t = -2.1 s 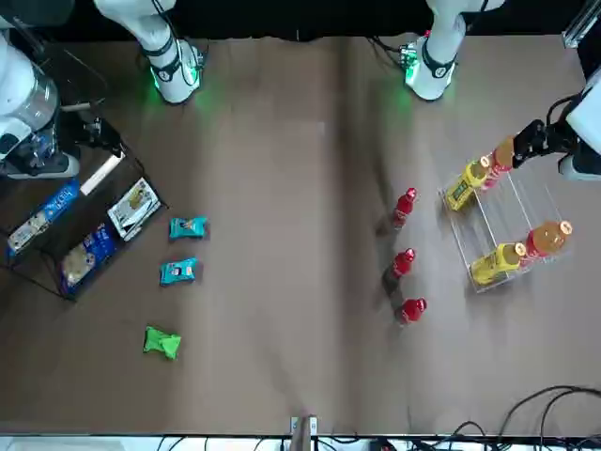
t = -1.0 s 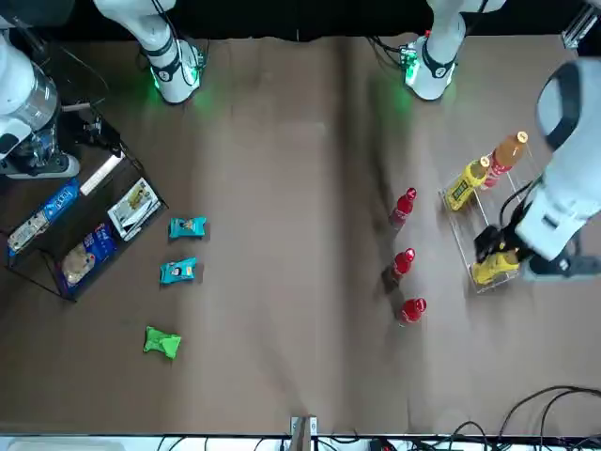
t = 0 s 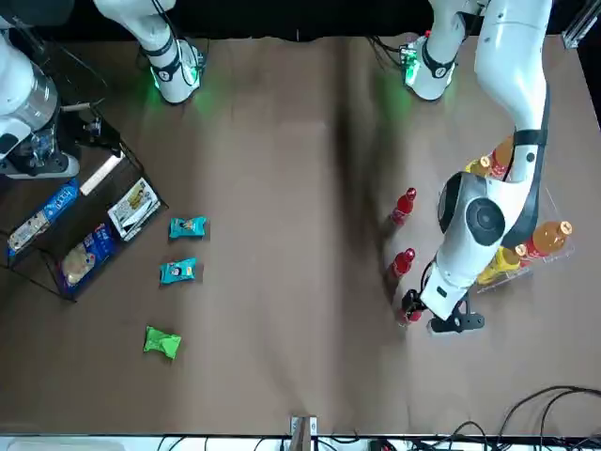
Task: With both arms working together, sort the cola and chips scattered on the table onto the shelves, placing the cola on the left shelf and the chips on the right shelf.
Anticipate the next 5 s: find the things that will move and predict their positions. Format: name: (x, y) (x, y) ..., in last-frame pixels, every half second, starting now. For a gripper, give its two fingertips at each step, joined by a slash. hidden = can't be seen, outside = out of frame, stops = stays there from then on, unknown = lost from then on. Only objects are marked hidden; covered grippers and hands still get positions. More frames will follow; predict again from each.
red cola bottle: (411, 311) (411, 311) (411, 311) (412, 311) (413, 312) (415, 313) (443, 291) (507, 217) (546, 170) (549, 170) (542, 161)
green chip bag: (161, 342) (161, 342) (161, 342) (161, 342) (161, 342) (161, 342) (162, 343) (162, 345) (161, 346) (154, 332) (117, 291)
left gripper: (122, 153)/(118, 143) (129, 158)/(126, 147) (145, 207)/(144, 195) (150, 272)/(155, 259) (149, 304)/(157, 284) (149, 337)/(159, 310) (150, 359)/(161, 327) (152, 361)/(160, 335) (151, 355)/(156, 343) (142, 344)/(148, 332) (104, 305)/(110, 293)
right gripper: (408, 318)/(406, 299) (405, 318)/(404, 299) (411, 313)/(407, 296) (417, 309)/(410, 296) (419, 309)/(412, 297) (422, 309)/(415, 297) (450, 285)/(442, 275) (521, 211)/(514, 200) (569, 164)/(563, 151) (571, 164)/(566, 152) (565, 154)/(559, 143)

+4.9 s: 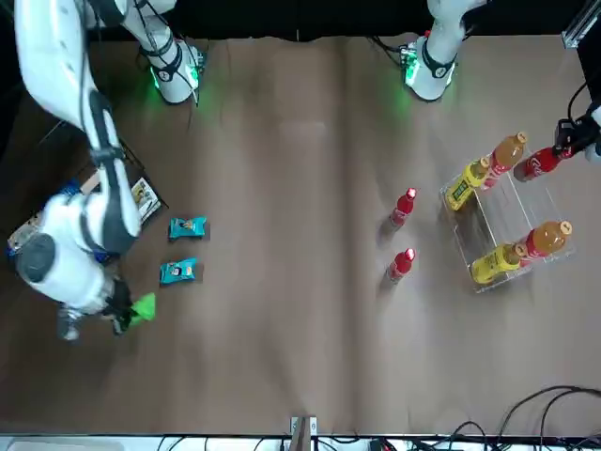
red cola bottle: (542, 163) (541, 156) (536, 151) (535, 150) (538, 147) hidden (539, 147) stops
green chip bag: (139, 310) (57, 238) hidden hidden hidden hidden hidden hidden hidden hidden hidden
left gripper: (126, 325)/(131, 313) (45, 249)/(50, 237) outside outside outside outside (58, 220)/(60, 195) (133, 275)/(139, 244) (155, 291)/(163, 257) (167, 296)/(173, 260) (173, 297)/(177, 265)
right gripper: (564, 156)/(559, 145) (565, 149)/(558, 139) (569, 145)/(552, 134) (558, 144)/(550, 130) (536, 172)/(533, 154) (451, 209)/(446, 191) (410, 243)/(403, 230) (405, 265)/(394, 250) (408, 261)/(398, 250) stops

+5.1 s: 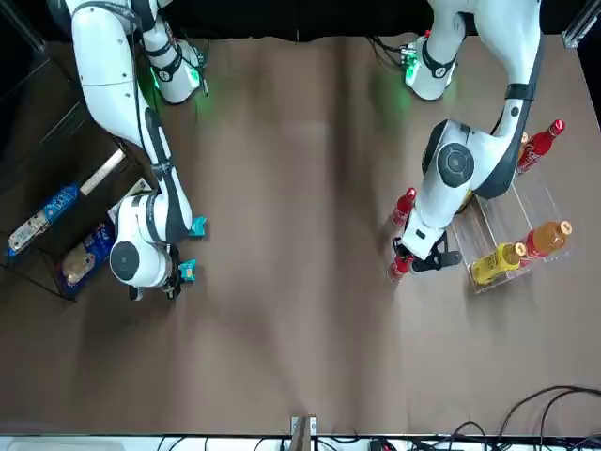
red cola bottle: (401, 265) (404, 266) (469, 226) (519, 200) (557, 183) (559, 179) (554, 177) stops
teal chip bag: (178, 272) (177, 272) (145, 247) (92, 201) (34, 149) (20, 139) (12, 137) (7, 135) (12, 141) (18, 146) (20, 149)
left gripper: (174, 297)/(177, 266) (173, 288)/(176, 271) (140, 262)/(143, 247) (89, 216)/(89, 202) (35, 164)/(31, 151) (21, 155)/(17, 143) (14, 154)/(9, 141) (8, 153)/(4, 140) (13, 156)/(7, 141) (18, 158)/(11, 142) (31, 160)/(19, 139)
right gripper: (409, 259)/(400, 251) (412, 259)/(402, 250) (478, 217)/(469, 208) (535, 191)/(527, 181) (582, 174)/(575, 165) (585, 168)/(578, 159) (581, 164)/(574, 154) (565, 164)/(558, 153) (502, 180)/(493, 167) (439, 196)/(428, 181) (409, 203)/(398, 187)

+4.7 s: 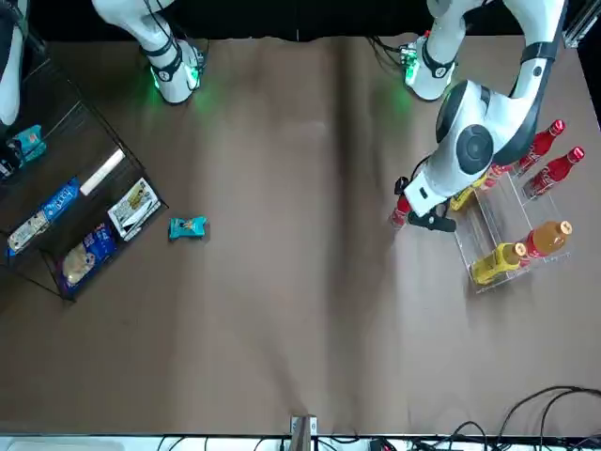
red cola bottle: (403, 208) (403, 208) (403, 208) (404, 207) (421, 204) (477, 202) (538, 201) (569, 202) (585, 201) (580, 201) (577, 201)
teal chip bag: (188, 227) (188, 227) (188, 227) (188, 227) (188, 227) (188, 228) (188, 230) (186, 229) (172, 220) hidden (69, 118)
left gripper: (21, 160)/(13, 143) (40, 161)/(25, 135) (86, 188)/(75, 158) (152, 235)/(155, 206) (176, 245)/(178, 216) (186, 248)/(188, 221) (186, 247)/(188, 227) (186, 243)/(187, 227) (173, 235)/(174, 220) (130, 202)/(130, 187) (84, 146)/(79, 134)
right gripper: (409, 204)/(397, 187) (409, 201)/(398, 188) (410, 200)/(399, 188) (411, 199)/(402, 188) (428, 189)/(418, 180) (488, 181)/(477, 170) (554, 177)/(545, 165) outside outside (599, 189)/(599, 179) (599, 190)/(599, 179)

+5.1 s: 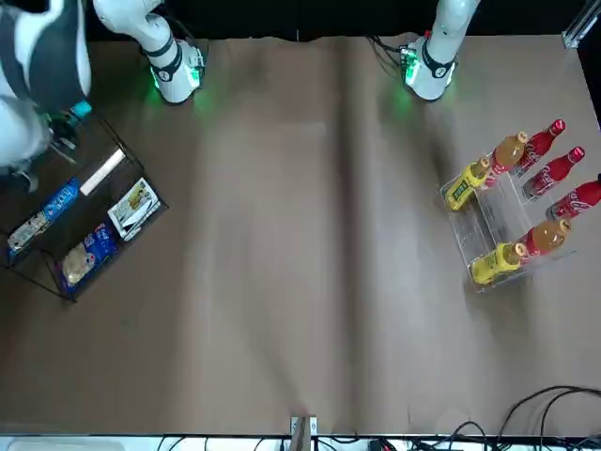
red cola bottle: (577, 201) (571, 202) (565, 202) stops
left gripper: (71, 131)/(66, 119) (65, 131)/(59, 119) (59, 131)/(53, 119) (58, 138)/(48, 122) (76, 162)/(66, 146) (101, 185)/(99, 175) (113, 193)/(113, 185) (120, 189)/(120, 181) (122, 181)/(120, 172) stops
right gripper: (599, 190)/(599, 179) (596, 191)/(592, 181) (592, 193)/(584, 182) (577, 195)/(571, 183) (525, 199)/(524, 184) (471, 200)/(468, 183) (474, 177)/(472, 157) (481, 164)/(479, 143) (477, 167)/(475, 146) stops

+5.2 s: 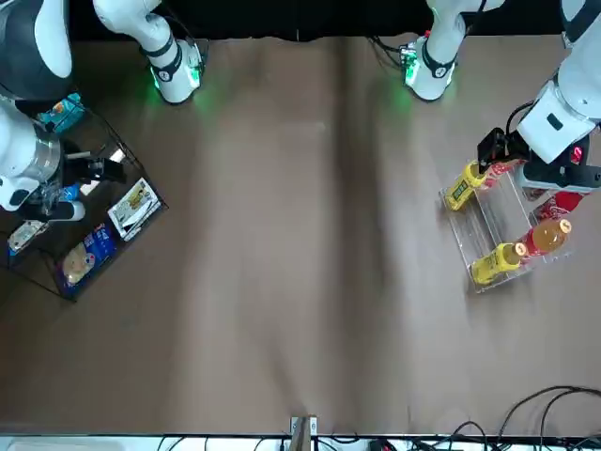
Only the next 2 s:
left gripper: (125, 178)/(123, 168) (125, 178)/(123, 168) (128, 173)/(126, 164) (122, 156)/(120, 145) (106, 146)/(103, 135)

